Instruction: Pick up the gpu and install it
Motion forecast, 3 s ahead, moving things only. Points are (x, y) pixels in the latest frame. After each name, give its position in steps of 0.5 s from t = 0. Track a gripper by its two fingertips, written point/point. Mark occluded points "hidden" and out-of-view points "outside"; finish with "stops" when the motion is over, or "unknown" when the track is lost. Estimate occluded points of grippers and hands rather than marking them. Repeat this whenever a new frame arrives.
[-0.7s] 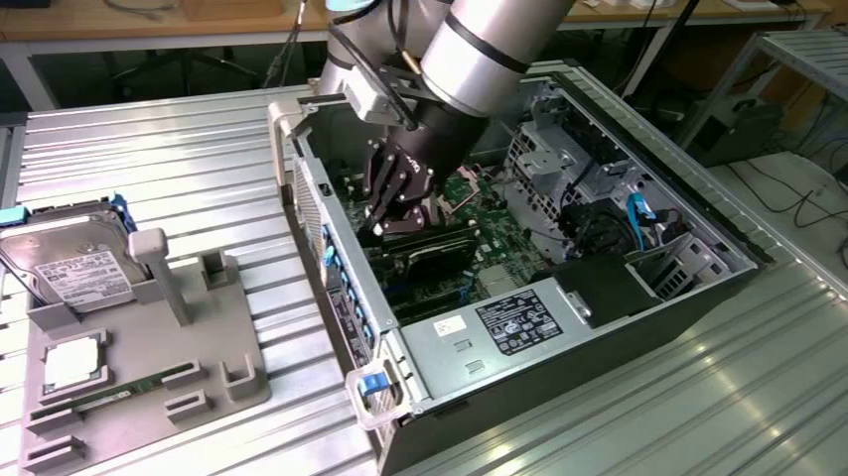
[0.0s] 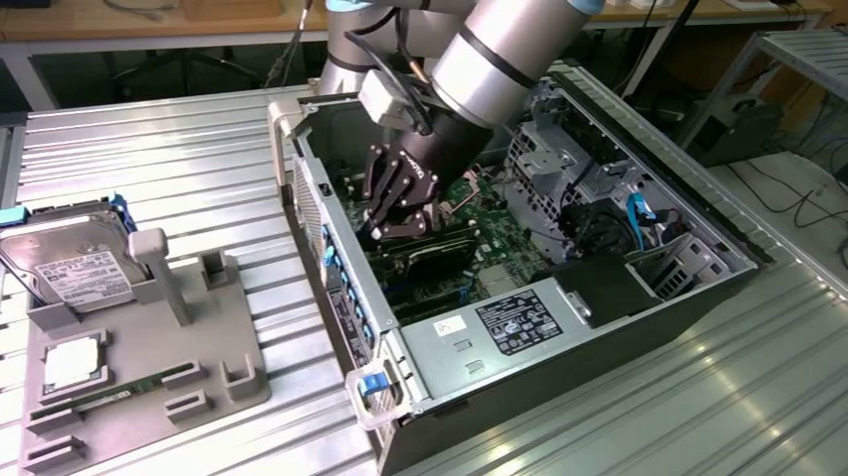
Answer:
gripper: (362, 247)/(362, 247) (359, 249)/(360, 249) (364, 248)/(364, 248) (376, 244)/(376, 245) (382, 245)/(382, 245) (389, 245)/(389, 245) (390, 245)/(390, 246)

